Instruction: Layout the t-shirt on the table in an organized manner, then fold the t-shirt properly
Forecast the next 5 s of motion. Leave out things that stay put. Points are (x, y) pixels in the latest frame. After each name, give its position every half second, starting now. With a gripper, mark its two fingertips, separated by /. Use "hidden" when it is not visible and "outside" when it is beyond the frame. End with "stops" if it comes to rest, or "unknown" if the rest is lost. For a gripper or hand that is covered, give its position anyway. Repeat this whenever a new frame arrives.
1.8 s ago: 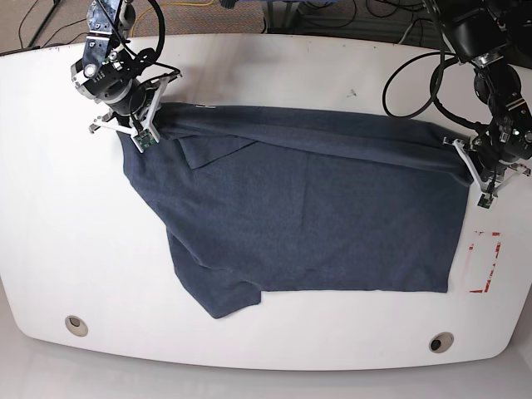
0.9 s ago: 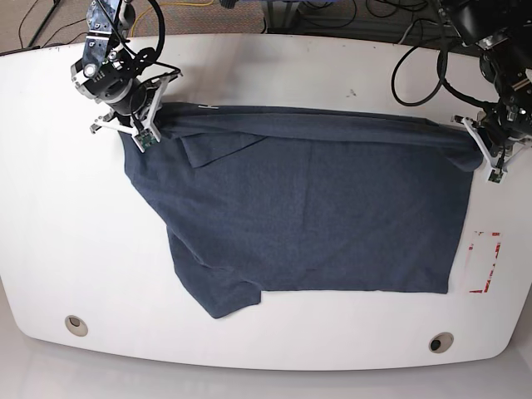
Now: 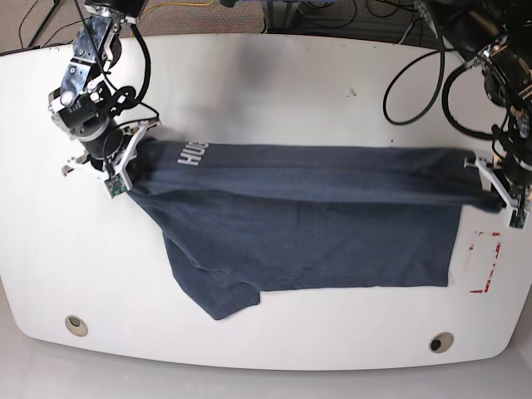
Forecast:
navy blue t-shirt: (299, 218) (291, 258) (284, 288) (277, 319) (270, 349) (104, 299) (62, 299) (121, 311) (196, 297) (259, 279) (263, 253)
robot's left gripper: (501, 213)/(499, 213) outside/(530, 305) outside outside outside outside outside outside outside (522, 386)/(520, 386) (468, 316)/(463, 315)
robot's right gripper: (128, 183)/(126, 184) (96, 262)/(94, 263) (66, 362)/(64, 363) outside outside outside outside outside outside (119, 375)/(117, 377) (150, 275)/(148, 276)

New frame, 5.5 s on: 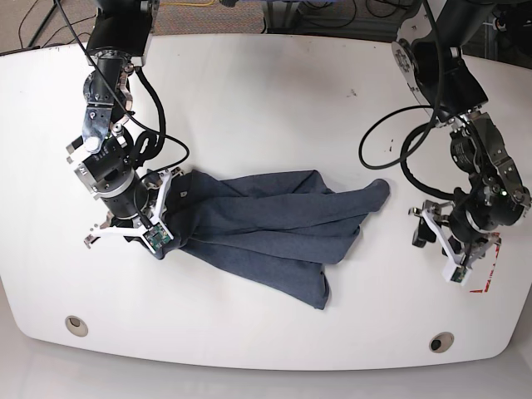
navy blue t-shirt: (268, 226) (268, 226) (268, 226) (267, 226) (266, 226) (271, 227) (285, 229) (289, 251) (281, 326) (306, 372) (309, 380)
robot's left gripper: (441, 256)/(416, 248) (414, 209)/(392, 202) (388, 198)/(367, 190) (374, 201)/(354, 193) (353, 202)/(348, 200) (379, 217)/(377, 216) (451, 249)/(449, 248) (478, 336)/(476, 336) outside outside outside
robot's right gripper: (156, 245)/(155, 247) (147, 242)/(145, 243) (148, 243)/(146, 244) (148, 243)/(146, 244) (148, 243)/(146, 244) (141, 243)/(140, 244) (122, 243)/(120, 244) (106, 282)/(104, 283) (95, 384)/(92, 385) outside outside

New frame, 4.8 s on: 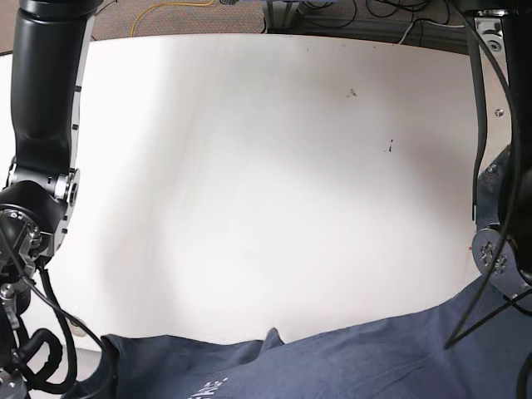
navy blue t-shirt: (324, 387) (287, 370) (262, 358) (283, 360) (303, 356) (301, 367) (292, 367) (291, 350) (296, 312) (283, 245) (293, 199)
robot's left gripper: outside outside outside outside outside outside outside outside (526, 377)/(523, 377) (504, 251)/(502, 250) (507, 176)/(505, 176)
robot's right gripper: outside outside outside outside outside outside outside outside (86, 371)/(84, 372) (98, 270)/(96, 271) (103, 201)/(101, 202)

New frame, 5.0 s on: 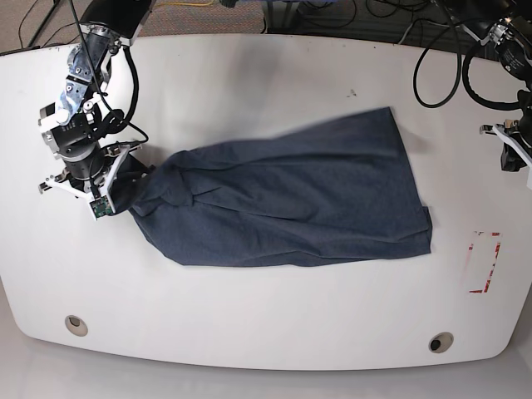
navy blue t-shirt: (293, 199) (293, 196) (293, 193) (293, 191) (293, 191) (293, 190) (293, 189) (293, 188) (297, 191) (299, 195) (299, 195)
robot's left gripper: (507, 176)/(505, 176) (493, 236)/(490, 236) (442, 191)/(421, 182) (394, 174)/(371, 158) (375, 155)/(354, 139) (370, 145)/(350, 129) (375, 136)/(365, 128) (378, 143)/(374, 140) (397, 137)/(395, 136) (408, 141)/(407, 140) (411, 142)/(409, 142)
robot's right gripper: (103, 201)/(101, 202) (100, 234)/(98, 235) (107, 225)/(105, 226) (109, 220)/(108, 221) (110, 220)/(108, 221) (105, 220)/(103, 220) (105, 219)/(103, 220) (105, 219)/(103, 220) (99, 218)/(97, 219) stops

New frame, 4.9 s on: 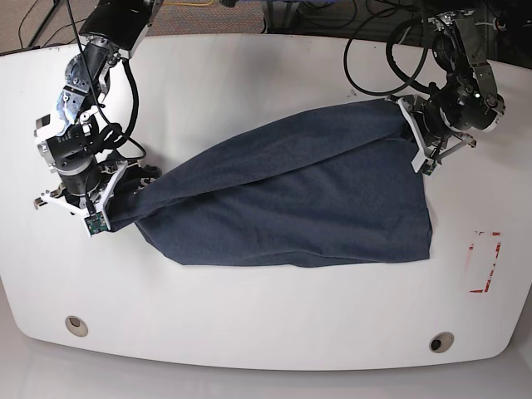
navy blue t-shirt: (298, 195) (300, 196) (300, 196) (295, 213) (285, 267) (283, 333) (283, 364) (282, 348) (276, 298) (282, 238) (296, 184)
robot's left gripper: (407, 142)/(405, 141) (426, 143)/(425, 142) (426, 145)/(425, 144) (438, 198)/(437, 197) (480, 316)/(478, 316) outside outside outside (519, 380)/(517, 380) (473, 242)/(471, 242) (463, 149)/(462, 149)
robot's right gripper: (100, 219)/(98, 219) (99, 218)/(98, 219) (101, 218)/(99, 219) (98, 238)/(96, 239) (96, 322)/(94, 323) outside outside outside (55, 349)/(53, 350) (88, 228)/(86, 229) (123, 148)/(121, 149)

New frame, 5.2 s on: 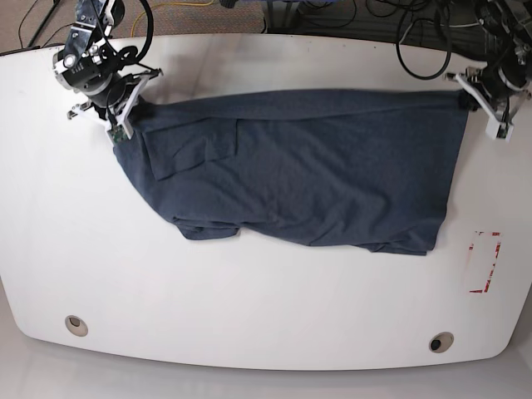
navy blue t-shirt: (301, 165) (302, 158) (303, 209) (278, 312) (266, 357) (276, 307) (275, 232) (270, 191) (270, 185) stops
robot's left gripper: (465, 113)/(464, 113) (465, 131)/(464, 131) (496, 291)/(495, 291) outside outside (520, 349)/(519, 349) (502, 194)/(501, 194) (486, 117)/(485, 116) (447, 135)/(446, 134) (420, 119)/(403, 110) (420, 96)/(396, 83)
robot's right gripper: (133, 120)/(131, 121) (132, 112)/(130, 113) (99, 221)/(98, 221) (43, 360)/(41, 360) (17, 384)/(14, 385) (54, 297)/(52, 298) (100, 184)/(98, 185) (125, 125)/(123, 126) (126, 120)/(124, 120) (125, 125)/(123, 126) (124, 128)/(123, 129)

